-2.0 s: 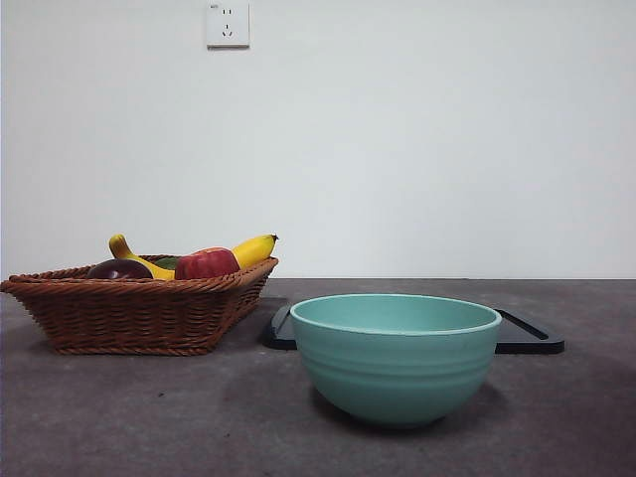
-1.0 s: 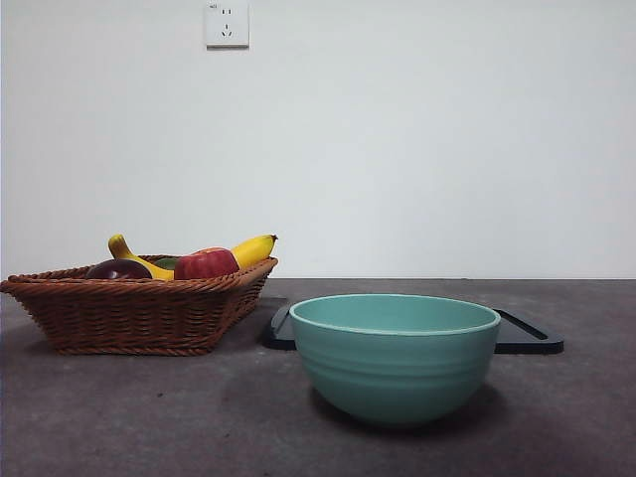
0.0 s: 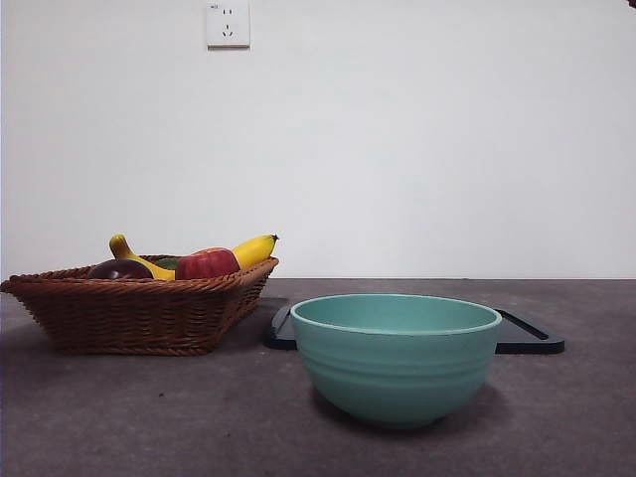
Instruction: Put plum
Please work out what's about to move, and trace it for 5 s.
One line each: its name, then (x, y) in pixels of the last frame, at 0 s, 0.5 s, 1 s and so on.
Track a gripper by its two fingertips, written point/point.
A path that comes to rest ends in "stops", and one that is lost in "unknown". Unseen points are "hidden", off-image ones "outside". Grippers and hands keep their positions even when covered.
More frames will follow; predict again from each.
dark purple plum: (119, 288) (119, 288) (119, 288) (119, 288) (119, 288) (119, 288) (135, 243) (244, 114) (370, 227) (393, 337) (399, 341)
left gripper: outside outside outside (63, 204)/(138, 186) (86, 262)/(159, 254) (96, 296)/(151, 293) (115, 253)/(166, 246) (217, 125)/(273, 102) (338, 233)/(403, 218) (366, 340)/(422, 345) (360, 321)/(432, 337)

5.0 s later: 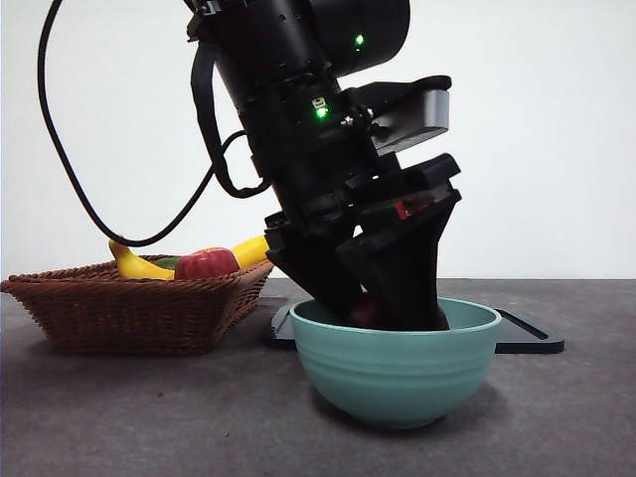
dark purple plum: (399, 341) (399, 343) (399, 343) (399, 343) (399, 343) (399, 343) (401, 341) (381, 238) (390, 262) (394, 288) (392, 289)
teal bowl: (396, 360) (396, 360) (396, 360) (396, 360) (396, 360) (396, 360) (401, 360) (377, 249) (385, 270) (388, 300) (386, 301)
left gripper: (360, 326)/(432, 343) (351, 200)/(429, 189) (177, 31)/(239, 4) (95, 116)/(145, 15) (96, 115)/(139, 1) stops
right gripper: outside outside outside outside outside (440, 314)/(479, 316) (447, 334)/(462, 337) (421, 235)/(432, 240) (423, 257)/(432, 261) (431, 283)/(441, 287) (453, 91)/(490, 105)

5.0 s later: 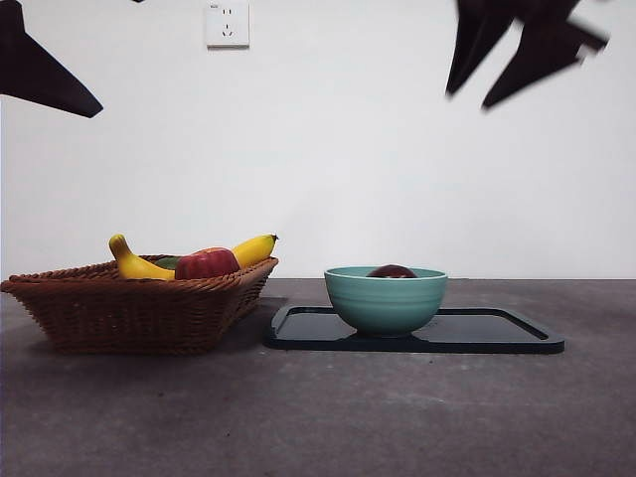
dark purple plum: (392, 289) (392, 289) (392, 289) (392, 289) (392, 289) (392, 289) (392, 289) (392, 289) (387, 288) (378, 173) (343, 63)
left gripper: (96, 113)/(139, 0) (98, 112)/(140, 0) (99, 112)/(141, 0) (131, 103)/(179, 3) (214, 81)/(275, 11) (331, 181)/(394, 151) (356, 267)/(421, 254) (363, 286)/(427, 280) (365, 294)/(414, 293) (359, 178)/(405, 171) (323, 70)/(371, 50)
right gripper: (449, 94)/(486, 107) (535, 25)/(574, 54) (558, 60)/(593, 96) (566, 73)/(600, 111) stops

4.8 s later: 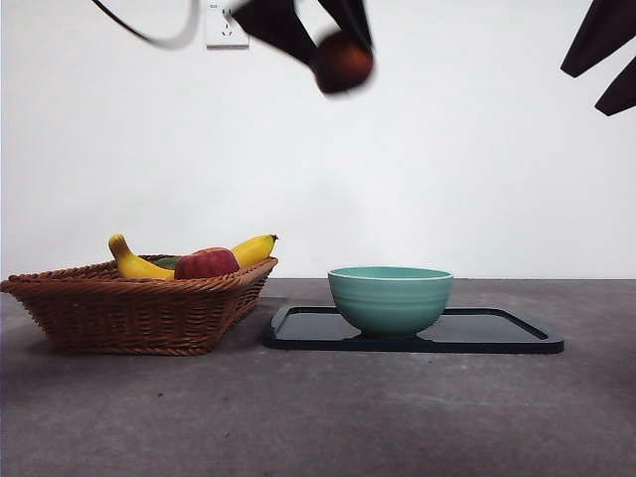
dark purple plum: (343, 63) hidden (119, 204) (129, 270) (135, 286) stops
left gripper: (323, 70)/(371, 50) outside (99, 204)/(152, 202) (112, 272)/(158, 271) (109, 261)/(162, 261) (108, 183)/(165, 165) (85, 98)/(131, 34) (54, 88)/(89, 0) stops
right gripper: (566, 73)/(600, 111) (566, 73)/(600, 111) (566, 73)/(600, 111) (566, 73)/(600, 111) (566, 73)/(600, 111) (566, 73)/(600, 111) (566, 73)/(600, 111) (557, 76)/(596, 112) (518, 100)/(565, 128) (437, 195)/(483, 209) (426, 278)/(460, 287)

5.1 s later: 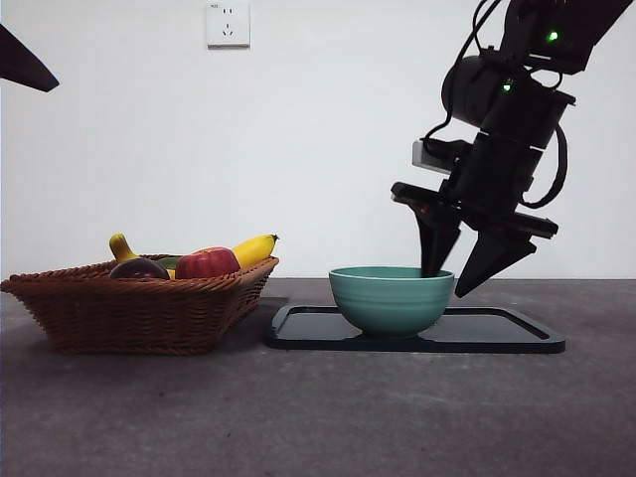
teal bowl: (391, 301) (396, 232) (422, 130) (435, 213) (426, 323) (416, 358) stops
left gripper: (54, 88)/(89, 0) (54, 88)/(89, 0) (54, 88)/(89, 0) (54, 88)/(89, 0) (54, 88)/(89, 0) (54, 88)/(89, 0) (54, 88)/(89, 0) (54, 88)/(89, 0) (63, 66)/(83, 22) (70, 51)/(79, 38) (73, 46)/(79, 37)
right gripper: (425, 287)/(458, 295) (437, 219)/(452, 225) (471, 113)/(483, 119) (486, 188)/(499, 197) (477, 295)/(491, 303) (459, 302)/(488, 310) (463, 178)/(510, 201) (513, 75)/(559, 116) (544, 87)/(569, 110) (552, 94)/(564, 104) (553, 95)/(563, 103)

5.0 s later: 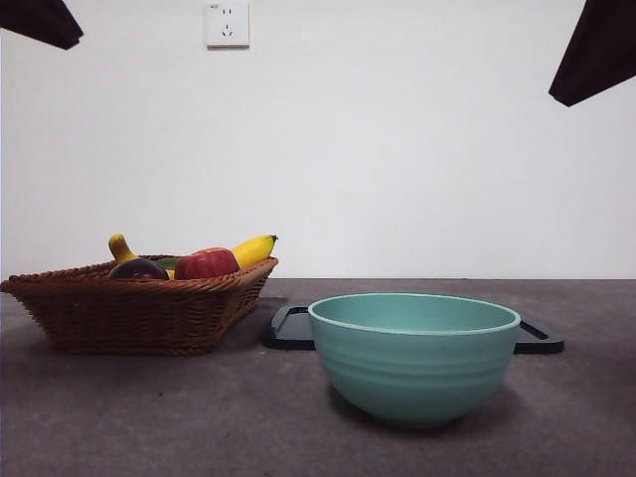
right gripper: (553, 95)/(563, 103) (553, 95)/(563, 103) (553, 95)/(563, 103) (553, 95)/(563, 103) (553, 95)/(563, 103) (595, 38)/(604, 46) outside outside outside outside outside

